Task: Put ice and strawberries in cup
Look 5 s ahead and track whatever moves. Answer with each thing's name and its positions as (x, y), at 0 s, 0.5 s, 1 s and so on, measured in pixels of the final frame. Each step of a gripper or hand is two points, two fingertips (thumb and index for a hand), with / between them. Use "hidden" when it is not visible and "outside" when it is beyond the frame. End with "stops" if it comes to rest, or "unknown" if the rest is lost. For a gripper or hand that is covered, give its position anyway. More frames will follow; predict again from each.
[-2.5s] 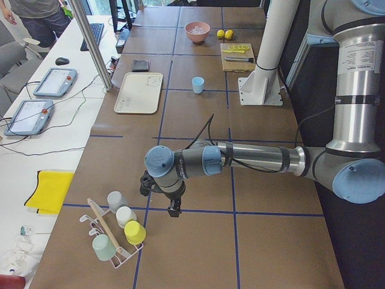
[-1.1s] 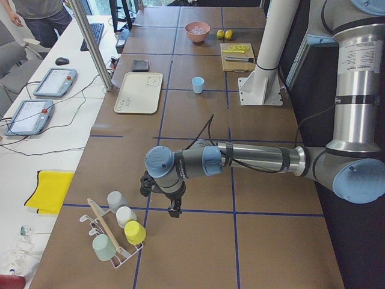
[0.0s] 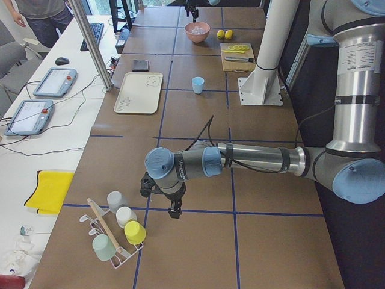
ice cube: (196, 33) (196, 33) (196, 33) (196, 33) (195, 32) (192, 30) (190, 28) (189, 34) (190, 43) (192, 54) (196, 68)
right gripper: (194, 22)/(194, 21) (196, 28)/(196, 27) (197, 31)/(197, 30) (196, 32)/(196, 31) (195, 32)/(195, 31) (192, 31)/(192, 29) (190, 29)/(190, 28) (189, 34)/(189, 33) (190, 44)/(190, 42) (192, 54)/(192, 53) (196, 69)/(196, 68)
hand on the left: (24, 22)/(25, 27) (35, 22)/(35, 26) (41, 22)/(41, 26) (43, 22)/(43, 26) (42, 22)/(44, 26) (38, 22)/(40, 26) (35, 21)/(36, 25) (37, 17)/(38, 21) (42, 11)/(44, 15) (47, 6)/(49, 9) (46, 7)/(47, 12)

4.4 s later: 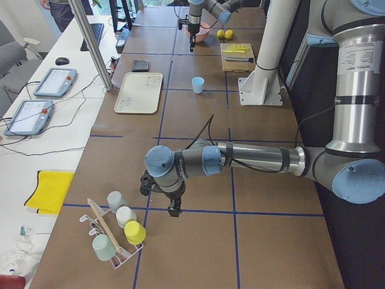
ice cube: (191, 52) (195, 66) (197, 73) (199, 79) hidden hidden hidden hidden hidden hidden hidden
right gripper: (191, 52)/(191, 51) (195, 67)/(195, 66) (197, 74)/(197, 72) (199, 79)/(199, 78) (198, 76)/(198, 74) (196, 67)/(196, 66) (194, 59)/(194, 58) (194, 42)/(194, 40) (195, 31)/(195, 30) (197, 26)/(197, 25) (199, 28)/(199, 27)
hand on the left: (48, 5)/(49, 9) (46, 7)/(47, 11) (44, 9)/(44, 14) (42, 12)/(41, 17) outside outside outside (32, 11)/(32, 16) (30, 17)/(30, 22) (27, 23)/(28, 27) (26, 26)/(27, 30)
hand on the right: (95, 2)/(94, 5) outside outside (64, 10)/(67, 14) outside outside outside outside outside outside (66, 4)/(69, 7)

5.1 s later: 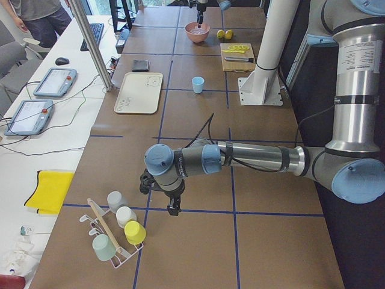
ice cube: (197, 30) (197, 30) (197, 30) (197, 29) (196, 27) (194, 28) (189, 33) (185, 38) (186, 48) (192, 62) (198, 75)
right gripper: (199, 28)/(199, 27) (198, 29)/(198, 28) (197, 29)/(197, 28) (197, 29)/(197, 27) (196, 27)/(196, 26) (194, 28)/(194, 27) (189, 33)/(189, 32) (185, 38)/(185, 37) (186, 48)/(186, 47) (192, 62)/(192, 61) (198, 76)/(198, 75)

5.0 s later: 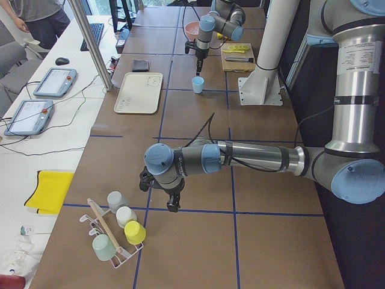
right gripper: (198, 76)/(198, 75) (196, 73)/(196, 72) (194, 71)/(194, 69) (191, 65)/(192, 63) (189, 49)/(189, 48) (190, 35)/(190, 33) (193, 23)/(193, 22) (195, 25)/(195, 24) (197, 28)/(197, 26) (200, 30)/(200, 29) (202, 31)/(202, 30)

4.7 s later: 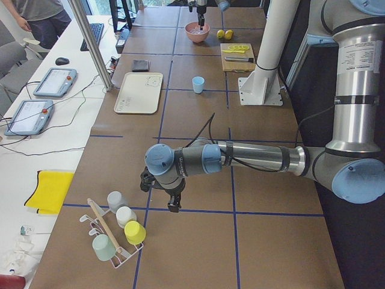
ice cube: (202, 31) (202, 31) (201, 31) (201, 31) (201, 31) (197, 31) (192, 32) (190, 38) (192, 55) (196, 71) (199, 79)
right gripper: (202, 31)/(202, 30) (202, 31)/(202, 30) (201, 31)/(201, 30) (201, 31)/(201, 30) (201, 31)/(201, 30) (197, 31)/(197, 30) (192, 32)/(192, 31) (190, 38)/(190, 37) (192, 55)/(192, 54) (196, 71)/(196, 70) (199, 79)/(199, 78)
hand on the left: (29, 27)/(31, 31) (29, 27)/(31, 32) (30, 27)/(31, 32) (30, 27)/(31, 31) (31, 27)/(32, 31) (29, 27)/(31, 31) (28, 27)/(29, 31) (28, 27)/(29, 31) (28, 27)/(30, 32) (26, 26)/(27, 31) (22, 25)/(23, 30)

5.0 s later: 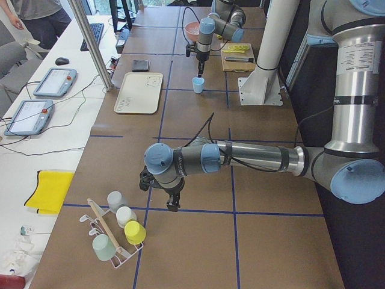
left gripper: (173, 211)/(173, 207) (173, 211)/(173, 207) (172, 210)/(173, 206) (170, 207)/(171, 203) (166, 203)/(167, 199) (161, 200)/(162, 195) (158, 196)/(159, 192) (154, 192)/(156, 188) (161, 176)/(162, 173) (171, 168)/(172, 165) (181, 165)/(182, 162)
right gripper: (199, 79)/(199, 78) (197, 77)/(197, 76) (193, 69)/(193, 67) (183, 46)/(183, 45) (180, 25)/(180, 24) outside outside outside outside outside outside
hand on the right: outside outside outside outside (49, 2)/(51, 5) (53, 2)/(55, 6) (59, 3)/(61, 6) (64, 3)/(67, 7) outside outside (67, 4)/(69, 8)

